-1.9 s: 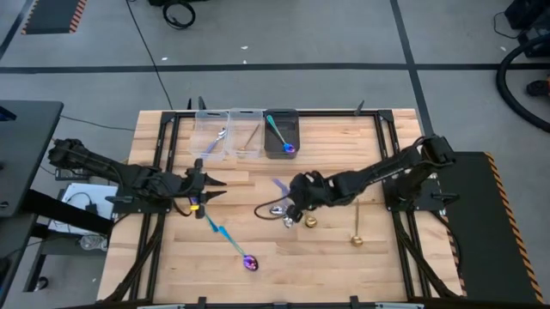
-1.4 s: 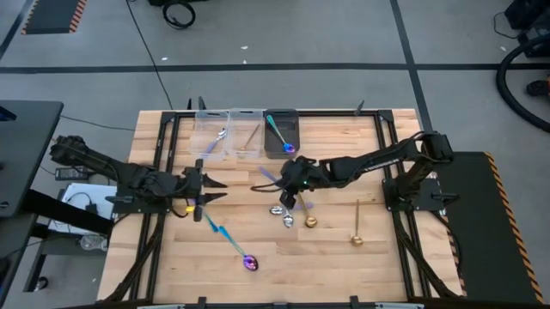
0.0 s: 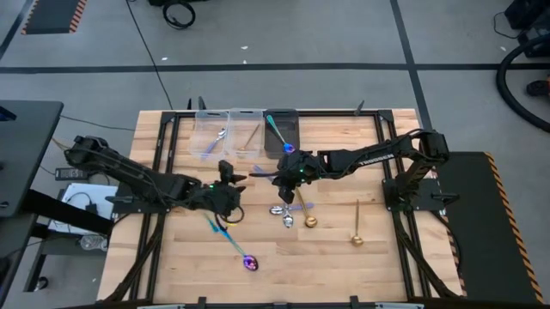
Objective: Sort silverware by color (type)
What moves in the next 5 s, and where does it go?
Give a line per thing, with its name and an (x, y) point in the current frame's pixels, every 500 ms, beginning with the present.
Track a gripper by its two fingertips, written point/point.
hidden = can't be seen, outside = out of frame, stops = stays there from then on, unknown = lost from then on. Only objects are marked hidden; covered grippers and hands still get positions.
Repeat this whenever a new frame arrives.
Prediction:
silver spoon with lavender handle: (270, 180) (272, 182) (272, 182) (272, 182) (272, 183) (271, 184) (256, 177) (226, 159) (211, 147) (210, 143) (210, 143)
robot's left gripper: (246, 177)/(245, 187) (260, 171)/(256, 175) (262, 179)/(258, 181) (270, 176)/(265, 177) (269, 174)/(265, 174) (265, 174)/(264, 175) (248, 171)/(248, 172) (217, 154)/(218, 155) (201, 139)/(202, 140) (203, 133)/(204, 135) (204, 142)/(206, 143)
robot's right gripper: (273, 183)/(273, 181) (273, 188)/(274, 187) (274, 183)/(275, 181) (273, 190)/(274, 188) (272, 192)/(273, 190) (271, 192)/(272, 189) (279, 173)/(281, 165) (278, 180)/(280, 172) (279, 189)/(280, 180) (279, 191)/(280, 182) (279, 193)/(280, 184)

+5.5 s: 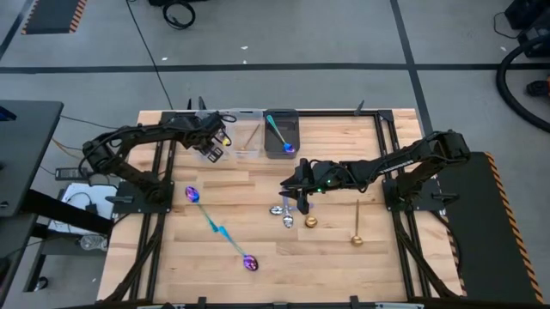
robot's left gripper: (203, 143)/(206, 146) (213, 137)/(217, 142) (229, 160)/(231, 166) (235, 172)/(236, 179) stops
robot's right gripper: (279, 193)/(280, 184) (280, 193)/(281, 184) (282, 195)/(283, 186) (294, 191)/(298, 183) (309, 203)/(313, 195) (319, 216)/(323, 208) (320, 227)/(319, 218) (318, 225)/(317, 218) (318, 226)/(317, 219) (314, 226)/(313, 220) (312, 223)/(311, 222)

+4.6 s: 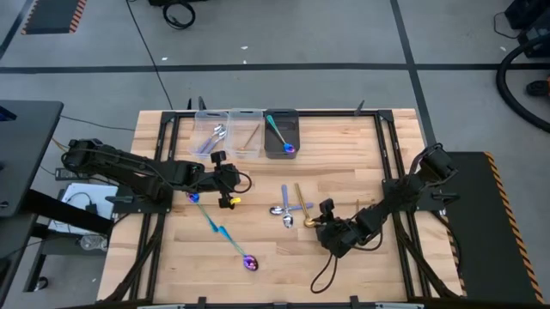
gold spoon: (304, 206) (302, 203) (297, 206) (295, 207) (290, 204) (285, 201) (282, 200) (277, 201) (273, 201) (270, 200) (268, 199)
gold spoon: (304, 206) (302, 203) (297, 206) (295, 207) (290, 204) (285, 201) (283, 202) (279, 204) stops
robot's left gripper: (239, 173)/(240, 180) (239, 173)/(240, 180) (247, 180)/(247, 187) (264, 190)/(264, 198) (276, 205)/(274, 212) (282, 211)/(281, 218) (282, 213)/(281, 219) (282, 205)/(280, 212) (282, 203)/(279, 210) (279, 204)/(279, 205) (278, 198)/(277, 199)
robot's right gripper: (314, 225)/(313, 220) (311, 222)/(311, 222) (307, 223)/(307, 223) (304, 226)/(304, 225) (299, 217)/(299, 217) (291, 216)/(291, 216) (292, 219)/(292, 219) (295, 224)/(294, 223) (289, 223)/(289, 222) (287, 226)/(287, 223) (293, 227)/(293, 214)

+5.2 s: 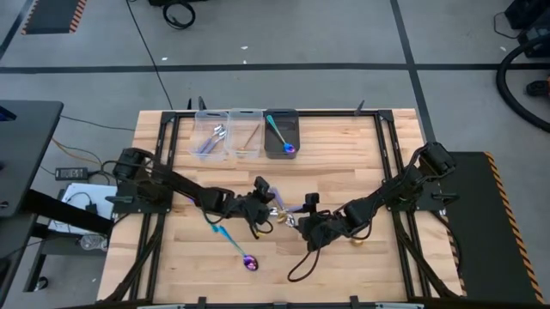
gold spoon: (267, 198) (255, 182) (242, 162) (237, 149) (231, 136) (238, 140) (249, 147) (251, 158) (253, 158) (255, 154) (260, 148)
robot's left gripper: (275, 195)/(274, 196) (256, 173)/(255, 174) (239, 152)/(238, 153) (235, 138)/(234, 139) (230, 123)/(229, 124) (244, 131)/(243, 133) (260, 143)/(260, 144) (265, 157)/(265, 159) (267, 155)/(267, 157) (268, 147)/(267, 151) (253, 146)/(253, 155)
robot's right gripper: (294, 226)/(293, 212) (293, 219)/(293, 206) (292, 218)/(293, 206) (292, 219)/(293, 207) (292, 219)/(293, 208) (286, 208)/(288, 197) (270, 169)/(273, 157) (263, 155)/(266, 143) (263, 148)/(264, 147) stops

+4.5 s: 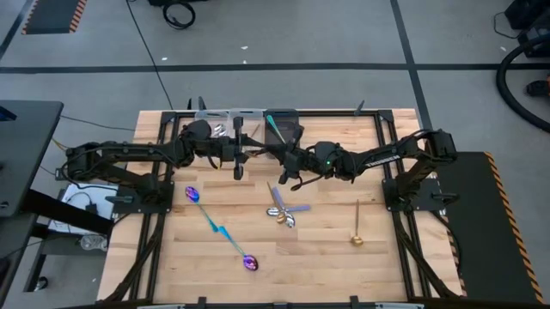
gold spoon: (255, 154) (260, 148) (264, 146) (265, 151) (263, 152) (260, 153) (256, 154) (253, 152) (250, 146) (246, 140) (245, 137)
robot's left gripper: (268, 147)/(267, 151) (253, 146)/(253, 155) (253, 156)/(251, 162) (266, 161)/(262, 164) (271, 159)/(267, 160) (271, 156)/(268, 156) (269, 156)/(268, 156) (262, 147)/(261, 148) (254, 127)/(254, 128) stops
robot's right gripper: (264, 147)/(264, 146) (267, 147)/(267, 147) (272, 157)/(273, 157) (272, 167)/(273, 166) (272, 169)/(272, 168) (270, 170)/(270, 169) (269, 171)/(270, 166) (272, 165)/(275, 157) (270, 170)/(273, 161) (272, 182)/(275, 172) (274, 184)/(277, 175)

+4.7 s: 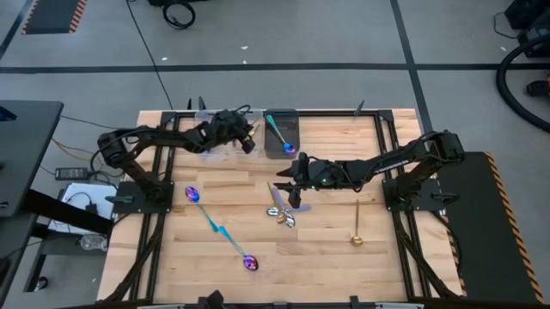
robot's left gripper: (252, 126)/(253, 128) (250, 128)/(251, 129) (251, 126)/(255, 132) (254, 145)/(257, 152) (251, 176)/(253, 184) (234, 197)/(236, 205) (226, 215)/(227, 223) (234, 218)/(235, 226) (239, 230)/(239, 238) (244, 244)/(240, 253) (241, 247)/(237, 254)
robot's right gripper: (274, 184)/(276, 175) (274, 184)/(277, 175) (277, 187)/(280, 178) (280, 195)/(283, 185) (283, 204)/(286, 193) (282, 205)/(285, 194) (286, 205)/(288, 195) (286, 203)/(289, 193) stops

